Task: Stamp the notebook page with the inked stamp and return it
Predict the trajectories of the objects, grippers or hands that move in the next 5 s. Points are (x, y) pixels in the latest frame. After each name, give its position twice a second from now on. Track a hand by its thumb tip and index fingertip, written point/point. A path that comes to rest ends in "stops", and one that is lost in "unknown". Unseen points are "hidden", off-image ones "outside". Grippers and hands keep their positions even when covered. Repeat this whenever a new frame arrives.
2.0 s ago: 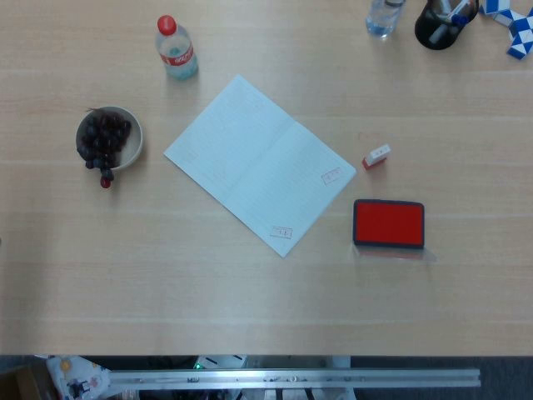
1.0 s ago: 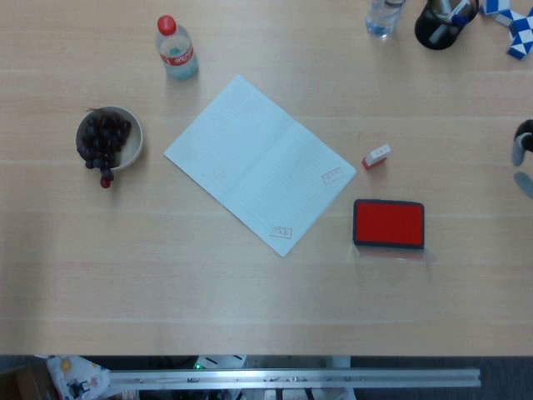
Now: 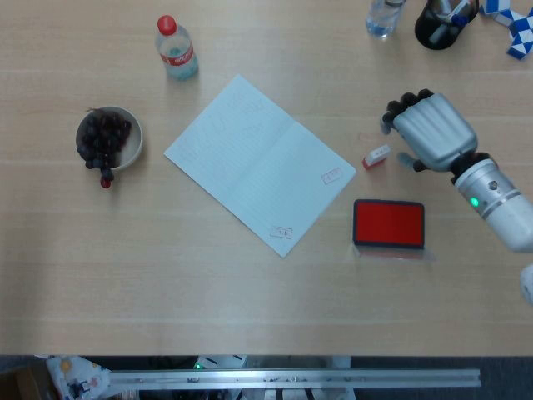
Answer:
white and red stamp: (376, 157) (376, 157) (376, 157) (376, 156) (375, 158) (380, 176) (397, 210) (389, 216) (387, 218) (386, 213) (372, 189)
five-fingered robot hand: (400, 156)/(386, 132) (387, 164)/(376, 141) (383, 164)/(373, 145) (377, 161)/(371, 148) (376, 162)/(371, 151) (383, 180)/(377, 169) (399, 215)/(390, 205) (390, 221)/(381, 210) (388, 223)/(379, 212) (387, 218)/(378, 207) (373, 194)/(367, 182)

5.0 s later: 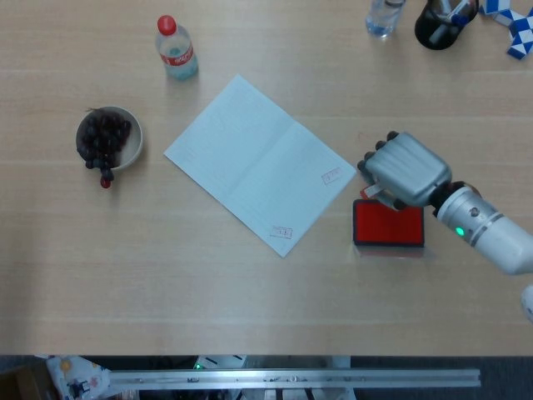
white and red stamp: (375, 189) (334, 187) (317, 195) (315, 196) (315, 196) (314, 196) (313, 195) (330, 185) (383, 164) (406, 161) (406, 163)
five-fingered robot hand: (376, 194)/(370, 182) (336, 192)/(329, 181) (318, 199)/(310, 189) (317, 201)/(308, 190) (316, 201)/(306, 190) (315, 201)/(306, 190) (313, 200)/(304, 190) (331, 189)/(322, 178) (383, 170)/(375, 158) (406, 167)/(399, 155) (406, 168)/(400, 156)

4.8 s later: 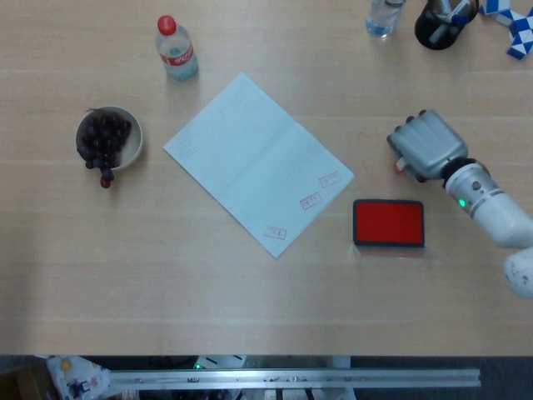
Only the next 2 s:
five-fingered robot hand: (406, 168)/(400, 156) (406, 170)/(401, 156) (414, 165)/(401, 143) (458, 148)/(448, 123) outside

